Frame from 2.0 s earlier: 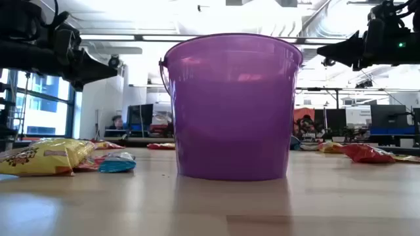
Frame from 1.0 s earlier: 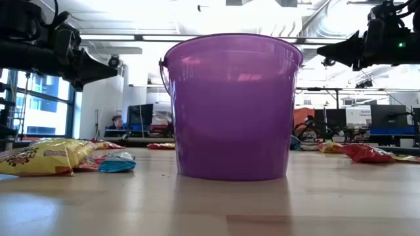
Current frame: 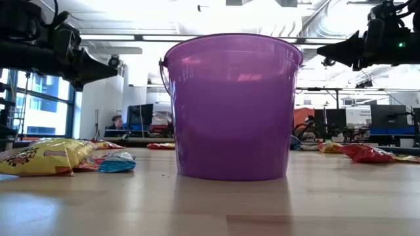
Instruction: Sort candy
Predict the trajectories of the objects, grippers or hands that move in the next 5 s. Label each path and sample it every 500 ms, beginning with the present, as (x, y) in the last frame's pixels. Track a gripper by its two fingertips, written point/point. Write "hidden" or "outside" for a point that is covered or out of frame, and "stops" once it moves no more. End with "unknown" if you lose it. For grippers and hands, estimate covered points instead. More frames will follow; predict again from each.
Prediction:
robot's left gripper: (117, 73)/(117, 73) (118, 61)/(118, 61) (115, 48)/(115, 48) (117, 59)/(117, 59) (116, 64)/(116, 64) (116, 64)/(116, 64) (116, 65)/(116, 65) (116, 65)/(116, 65) (116, 65)/(116, 65) (116, 64)/(116, 64) (117, 59)/(117, 59)
robot's right gripper: (317, 51)/(317, 51) (328, 40)/(328, 40) (306, 63)/(306, 63) (296, 96)/(296, 96) (318, 128)/(324, 127) (323, 139)/(330, 138) (318, 146)/(324, 144) (322, 144)/(323, 144) (281, 111)/(281, 111) (218, 69)/(218, 69) (211, 110)/(211, 110)

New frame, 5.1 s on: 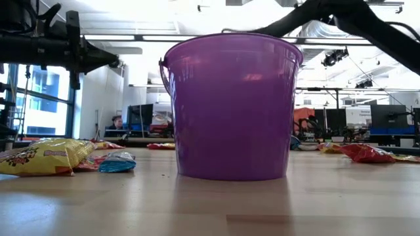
yellow-orange candy packet: (98, 145) (98, 145) (98, 145) (98, 145) (98, 145) (112, 135) (129, 123) hidden hidden hidden hidden
robot's left gripper: (117, 59)/(117, 59) (119, 61)/(119, 61) (122, 91)/(122, 91) (89, 133)/(92, 133) (89, 143)/(97, 147) (91, 148)/(94, 149) (122, 117)/(122, 117) (170, 64)/(170, 64) (195, 74)/(195, 74) (200, 99)/(200, 99) (201, 108)/(201, 108)
robot's right gripper: (210, 117)/(210, 117) (206, 89)/(210, 92) (218, 63)/(218, 63) (248, 48)/(248, 48) (254, 38)/(254, 38) stops

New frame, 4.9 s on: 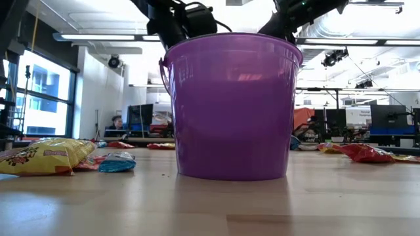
robot's left gripper: (204, 104)/(204, 104) (199, 115)/(199, 115) (199, 106)/(201, 104) (183, 82)/(183, 82) (183, 100)/(183, 100) (186, 101)/(186, 101) (185, 108)/(185, 108) (188, 105)/(188, 105) (185, 84)/(185, 84) (170, 77)/(170, 77) (164, 82)/(164, 82)
robot's right gripper: (255, 38)/(255, 38) (255, 38)/(255, 38) (255, 38)/(255, 38) (255, 38)/(255, 39) (255, 39)/(255, 39) (255, 39)/(255, 39) (255, 47)/(255, 47) (282, 71)/(282, 72) (352, 115)/(352, 115) (356, 123)/(360, 126) (366, 140)/(374, 142)

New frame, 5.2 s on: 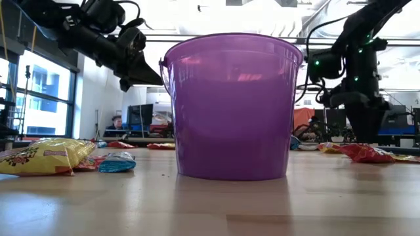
blue and silver candy packet: hidden hidden (313, 117) (272, 35) hidden hidden hidden hidden hidden hidden hidden
robot's left gripper: (164, 83)/(164, 83) (163, 83)/(163, 83) (164, 82)/(164, 82) (161, 64)/(161, 64) (161, 65)/(161, 65) (159, 68)/(159, 68) (159, 69)/(159, 69) (157, 74)/(157, 74) (150, 75)/(150, 75) (142, 83)/(142, 83) (114, 95)/(114, 95)
robot's right gripper: (360, 145)/(369, 145) (367, 158)/(373, 158) (310, 120)/(312, 121) (267, 36)/(269, 38) (230, 50)/(233, 54) (206, 93)/(210, 96) (200, 68)/(223, 85) (210, 36)/(211, 37) (222, 67)/(222, 67) (221, 68)/(221, 68) (241, 59)/(241, 59)

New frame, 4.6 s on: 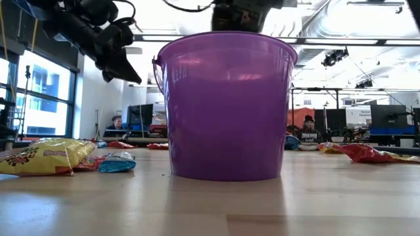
small red candy packet: hidden hidden hidden hidden (79, 147) (109, 111) hidden hidden hidden hidden hidden
robot's left gripper: (141, 82)/(141, 82) (115, 98)/(115, 97) (99, 129)/(100, 127) (76, 149)/(75, 148) (81, 143)/(81, 143) (109, 110)/(109, 110) (172, 70)/(172, 70) (207, 79)/(207, 79) (212, 105)/(212, 105) (211, 113)/(212, 113) (209, 100)/(211, 98)
robot's right gripper: (225, 68)/(225, 68) (244, 59)/(244, 59) (245, 58)/(245, 58) (245, 59)/(245, 59) (247, 70)/(247, 70) (244, 68)/(244, 68) (243, 68)/(243, 68) (243, 69)/(243, 69) (241, 68)/(241, 68) stops

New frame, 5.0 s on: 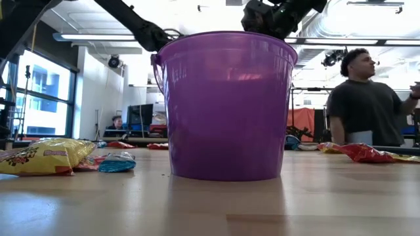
robot's left gripper: (209, 100)/(211, 98) (203, 83)/(203, 83) (178, 69)/(178, 69) (162, 78)/(162, 78) (154, 95)/(154, 95) stops
robot's right gripper: (240, 67)/(240, 67) (238, 67)/(238, 67) (229, 71)/(229, 71) (264, 68)/(264, 68) (299, 86)/(299, 86) (340, 116)/(340, 116) (348, 117)/(349, 118) (355, 138)/(365, 142) (350, 148)/(359, 150) (326, 135)/(327, 135) (240, 64)/(240, 64)

